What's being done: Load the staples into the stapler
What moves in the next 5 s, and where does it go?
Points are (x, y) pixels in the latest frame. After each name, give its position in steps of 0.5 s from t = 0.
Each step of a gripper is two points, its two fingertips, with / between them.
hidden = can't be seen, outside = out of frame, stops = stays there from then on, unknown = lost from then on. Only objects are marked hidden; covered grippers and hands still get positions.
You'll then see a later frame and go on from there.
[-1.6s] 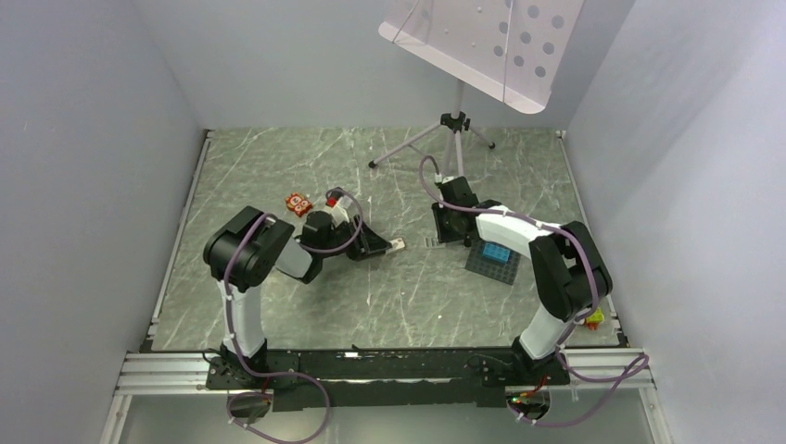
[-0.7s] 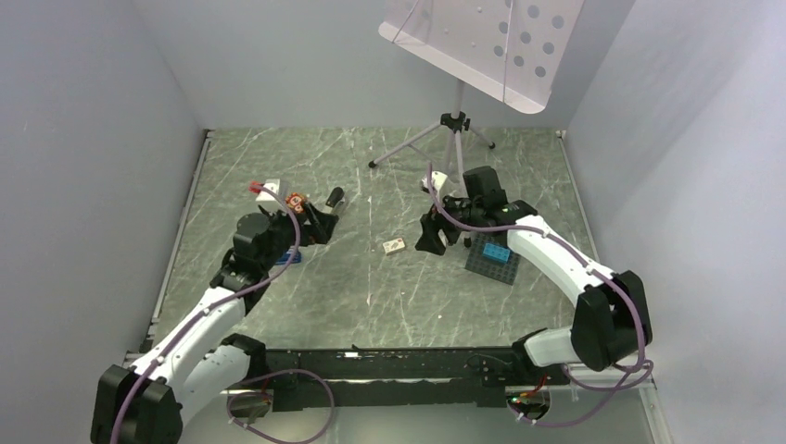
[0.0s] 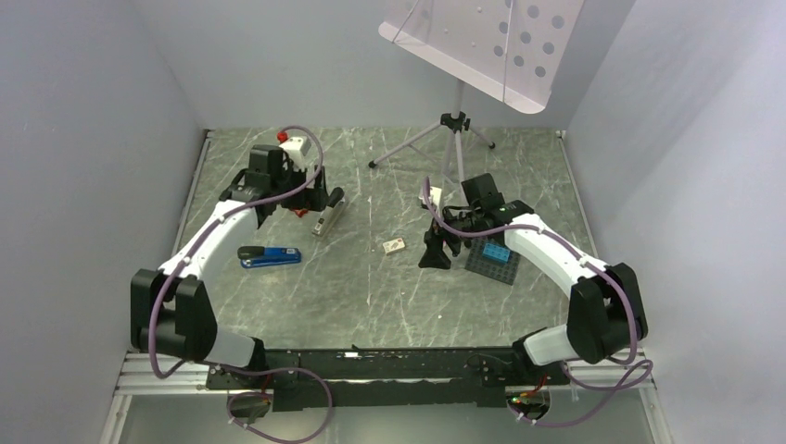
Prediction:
black and silver stapler: (329, 212) (329, 212) (329, 212) (327, 217) (328, 228) (343, 260) (358, 262) (353, 264) (358, 265) (363, 266) (367, 266)
robot's left gripper: (297, 196)/(329, 200) (308, 190)/(334, 195) (323, 200)/(341, 205) (332, 207)/(337, 209) (329, 216)/(336, 221) (351, 255)/(356, 262) (362, 252)/(368, 259) (356, 256)/(363, 263) (360, 257)/(367, 264) (370, 261)/(376, 268) (374, 260)/(381, 267)
robot's right gripper: (419, 264)/(425, 242) (418, 257)/(424, 238) (418, 258)/(425, 238) (419, 259)/(426, 240) (419, 264)/(425, 242) (400, 253)/(409, 240) (388, 255)/(397, 245) (389, 257)/(399, 247) (387, 258)/(397, 251) (384, 259)/(392, 255) (387, 257)/(388, 257)

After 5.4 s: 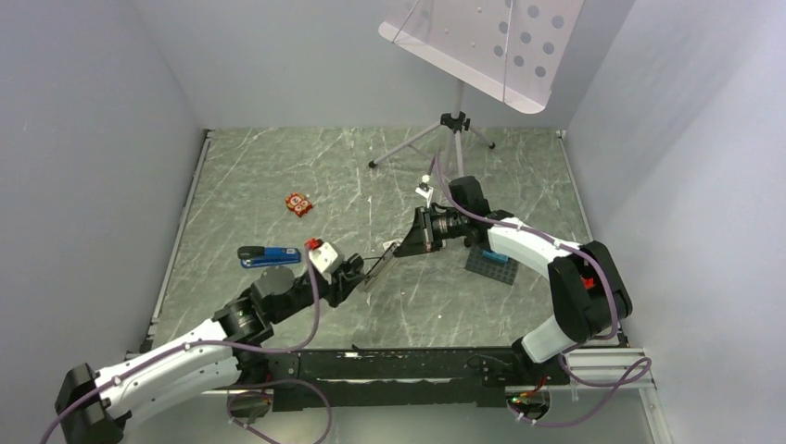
black and silver stapler: (370, 266) (374, 266) (379, 265) (383, 263) (387, 259) (379, 259) (356, 264) (359, 253) (388, 245) (407, 268) (399, 273)
robot's left gripper: (358, 264)/(364, 272) (360, 282)/(365, 290) (350, 268)/(356, 276) (351, 256)/(357, 264) (368, 247)/(375, 255) (360, 250)/(366, 258) (337, 232)/(344, 239) (342, 230)/(348, 236) (392, 203)/(398, 209) (396, 252)/(400, 258) (393, 273)/(396, 281)
robot's right gripper: (397, 253)/(397, 253) (408, 272)/(408, 272) (414, 263)/(415, 264) (423, 254)/(423, 254) (426, 257)/(427, 259) (431, 257)/(435, 261) (432, 259)/(433, 266) (434, 258)/(436, 260) (440, 254)/(443, 256) stops

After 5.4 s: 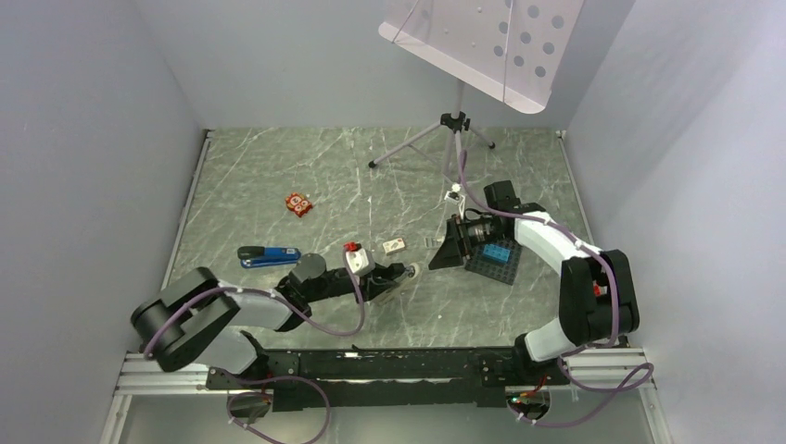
black and silver stapler: (393, 277) (392, 279) (391, 282) (377, 268) (369, 258) (378, 264) (385, 271) (390, 275) (392, 277) (396, 266) (401, 251)
robot's left gripper: (394, 273)/(397, 282) (396, 272)/(398, 282) (393, 272)/(395, 282) (376, 270)/(380, 278) (366, 243)/(372, 251) (379, 258)/(383, 266) (396, 266)/(397, 276) (396, 267)/(398, 277) (398, 270)/(399, 279) (401, 267)/(403, 276) (388, 240)/(391, 249)
robot's right gripper: (429, 265)/(434, 260) (418, 272)/(423, 267) (418, 277)/(420, 277) (412, 280)/(414, 279) (419, 282)/(420, 282) (424, 269)/(427, 245) (407, 277)/(403, 253) (409, 285)/(407, 272) (412, 286)/(409, 268) (411, 287)/(409, 275) (430, 276)/(429, 264)

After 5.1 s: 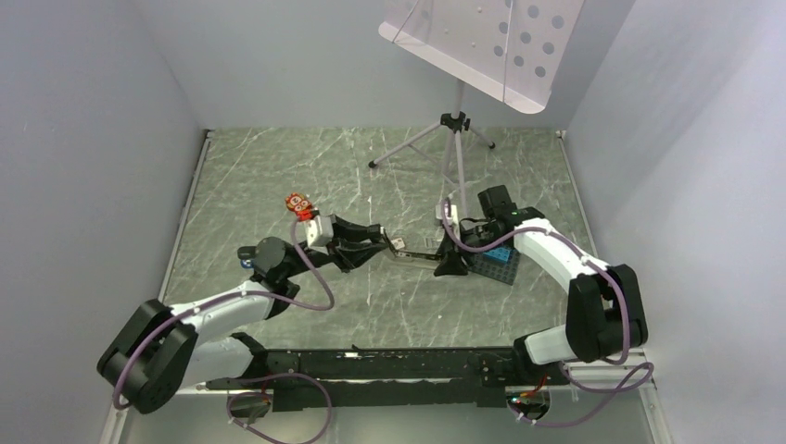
black and silver stapler: (402, 248) (402, 239) (402, 231) (398, 229) (400, 231) (399, 230) (398, 232) (403, 239) (411, 251) (411, 278) (403, 289)
robot's left gripper: (384, 230)/(387, 241) (385, 197)/(389, 207) (389, 191)/(392, 201) (396, 197)/(398, 207) (396, 197)/(397, 207) (392, 198)/(394, 207) (387, 201)/(389, 211) (379, 215)/(382, 224) (343, 215)/(357, 244) (311, 217)/(337, 243) (313, 223)/(339, 248)
robot's right gripper: (435, 273)/(434, 261) (435, 258)/(434, 246) (434, 262)/(434, 240) (422, 254)/(421, 225) (392, 248)/(389, 223) (383, 256)/(379, 232) (381, 259)/(380, 248) (393, 266)/(393, 255) (409, 273)/(409, 261) (422, 293)/(422, 281) (408, 297)/(407, 286)

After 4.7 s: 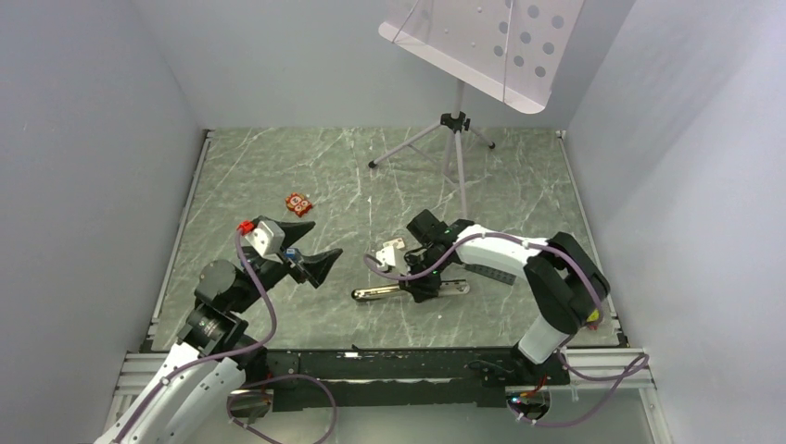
black and silver stapler: (410, 291) (396, 287) stops
robot's left gripper: (315, 222)/(341, 246) (313, 223)/(339, 249) (313, 225)/(339, 250) (314, 225)/(340, 250) (313, 225)/(340, 249) (317, 242)/(343, 248) (305, 258)/(332, 250) (291, 246)/(323, 238) (264, 248)/(285, 218) (267, 266)/(279, 238) (262, 267)/(270, 247)
robot's right gripper: (416, 300)/(415, 289) (402, 295)/(401, 284) (401, 294)/(400, 282) (402, 295)/(401, 279) (402, 278)/(401, 256) (408, 263)/(409, 243) (411, 261)/(413, 242) (417, 268)/(417, 242) (406, 232)/(407, 203) (401, 236)/(405, 213) (399, 242)/(403, 222)

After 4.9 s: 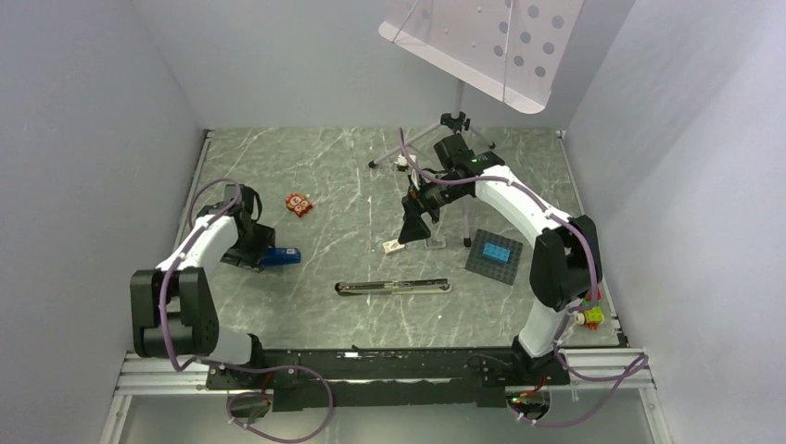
blue stapler: (269, 256) (269, 254) (278, 243) (320, 210) (338, 212) (339, 210) (337, 212) (318, 197) (289, 168) (274, 155) (277, 154)
robot's left gripper: (263, 268)/(271, 247) (264, 258)/(269, 246) (265, 235)/(272, 229) (315, 196)/(320, 201) (333, 209)/(336, 216) (333, 207)/(336, 214) (331, 209)/(334, 217) (296, 178)/(301, 187) (267, 125)/(272, 133) (242, 99)/(245, 107) (255, 103)/(258, 111)
robot's right gripper: (399, 241)/(404, 220) (398, 242)/(403, 222) (398, 240)/(402, 220) (372, 222)/(371, 203) (354, 202)/(337, 184) (346, 212)/(330, 196) (341, 206)/(336, 197) (351, 201)/(349, 194) (337, 206)/(335, 198) (318, 213)/(315, 202) (322, 207)/(314, 185)

